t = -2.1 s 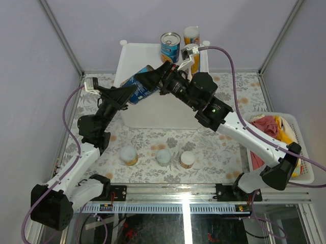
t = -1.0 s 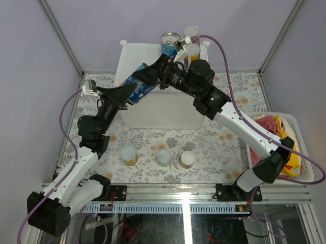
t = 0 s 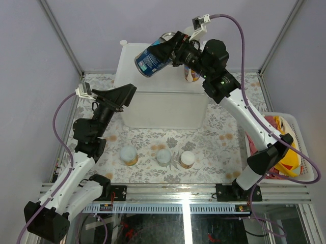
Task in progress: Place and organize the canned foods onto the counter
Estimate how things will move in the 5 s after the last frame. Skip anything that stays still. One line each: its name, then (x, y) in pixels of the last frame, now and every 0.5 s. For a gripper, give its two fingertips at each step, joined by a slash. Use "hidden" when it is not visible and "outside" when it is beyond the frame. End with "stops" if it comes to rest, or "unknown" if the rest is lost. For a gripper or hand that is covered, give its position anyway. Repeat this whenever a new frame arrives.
dark blue can: (154, 58) (150, 56) (145, 72) (152, 68) (157, 68) (162, 67) (165, 66) (166, 67) (168, 67) stops
left gripper: (131, 84)/(137, 88) (133, 86)/(137, 90) (133, 87)/(136, 90) (134, 89)/(137, 92) (134, 90)/(137, 92) (136, 90)/(139, 92) (137, 89)/(140, 92) (139, 89)/(141, 92) (140, 89)/(142, 92) stops
right gripper: (148, 48)/(159, 63) (141, 51)/(156, 62) (135, 71)/(150, 77) (144, 75)/(160, 73) (148, 77)/(165, 73) (152, 75)/(170, 72) (155, 74)/(173, 71) (156, 74)/(175, 71) (157, 74)/(176, 71) (157, 74)/(177, 71) (156, 72)/(177, 69)

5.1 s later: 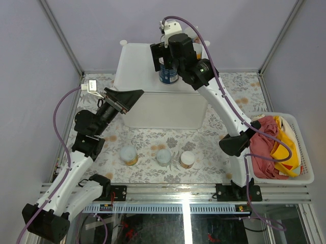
left gripper: (142, 89)/(144, 92) (142, 88)/(144, 92) (139, 85)/(142, 88) (120, 93)/(137, 99) (107, 102)/(134, 112) (111, 111)/(134, 124) (112, 112)/(135, 127) stops
right gripper: (156, 71)/(177, 68) (156, 65)/(177, 62) (152, 63)/(174, 60) (146, 89)/(165, 84) (150, 118)/(168, 111) (175, 148)/(197, 141) (182, 165)/(202, 161) (182, 169)/(201, 166) (181, 171)/(200, 168) (181, 172)/(198, 169) (182, 170)/(197, 167)

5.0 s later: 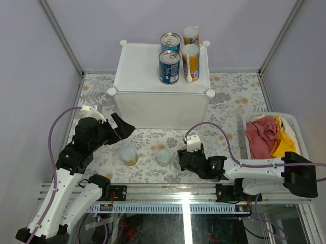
left gripper: (114, 113)/(135, 128) (114, 113)/(135, 128) (110, 113)/(132, 126) (107, 113)/(130, 125) (106, 112)/(129, 123) (106, 111)/(129, 122) (105, 110)/(128, 121) (105, 110)/(129, 120) (106, 110)/(130, 120) (106, 109)/(130, 120) (104, 108)/(128, 117)
right gripper: (182, 170)/(197, 167) (180, 168)/(194, 163) (164, 152)/(176, 148) (151, 136)/(162, 131) (145, 118)/(157, 114) (140, 101)/(152, 97) (136, 89)/(148, 85) (135, 89)/(147, 85) (135, 88)/(148, 84) stops

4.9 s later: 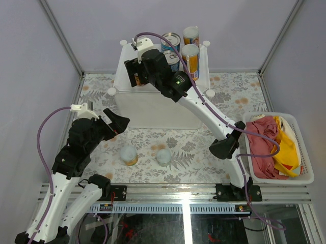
small orange can with white lid: (140, 75) (140, 75) (140, 75) (140, 75) (140, 75) (140, 75) (140, 75) (140, 74) hidden hidden (145, 52)
left gripper: (106, 109)/(129, 119) (98, 104)/(124, 111) (102, 91)/(126, 97) (115, 83)/(134, 90) (131, 79)/(143, 87) (137, 76)/(147, 81) (132, 73)/(145, 72) (131, 69)/(148, 69) (131, 62)/(150, 63) (130, 51)/(147, 52) (134, 46)/(150, 47)
right gripper: (133, 86)/(149, 83) (134, 85)/(150, 82) (140, 79)/(155, 76) (149, 73)/(164, 70) (154, 72)/(168, 70) (157, 73)/(173, 71) (159, 76)/(175, 74) (159, 77)/(175, 75) (161, 78)/(176, 75) (164, 75)/(179, 73) (166, 74)/(181, 72)

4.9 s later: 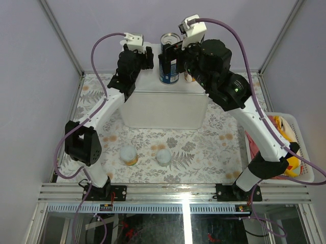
left gripper: (133, 46)/(149, 47) (137, 44)/(152, 45) (137, 42)/(154, 43) (136, 42)/(153, 43) (132, 41)/(149, 42) (128, 47)/(144, 48) (130, 80)/(146, 82) (135, 110)/(151, 115) (147, 133)/(157, 142) (156, 146)/(163, 155) (160, 149)/(166, 159)
right gripper: (166, 74)/(181, 72) (167, 74)/(181, 73) (168, 76)/(182, 74) (168, 76)/(182, 74) (168, 76)/(182, 74) (169, 76)/(182, 74) (171, 77)/(185, 75) (173, 80)/(187, 78) (174, 84)/(187, 83) stops

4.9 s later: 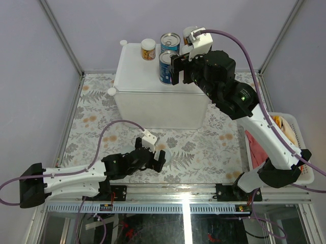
small pale green can: (164, 158) (164, 158) (164, 158) (164, 158) (163, 155) (162, 149) (161, 133) (160, 116) hidden hidden (146, 72)
left gripper: (162, 150)/(166, 160) (144, 139)/(168, 153) (148, 140)/(171, 155) (151, 140)/(174, 155) (154, 141)/(173, 153) (151, 134)/(172, 146) (144, 119)/(170, 129) (140, 97)/(170, 108) (136, 67)/(159, 73) (133, 48)/(153, 50) (135, 47)/(153, 48)

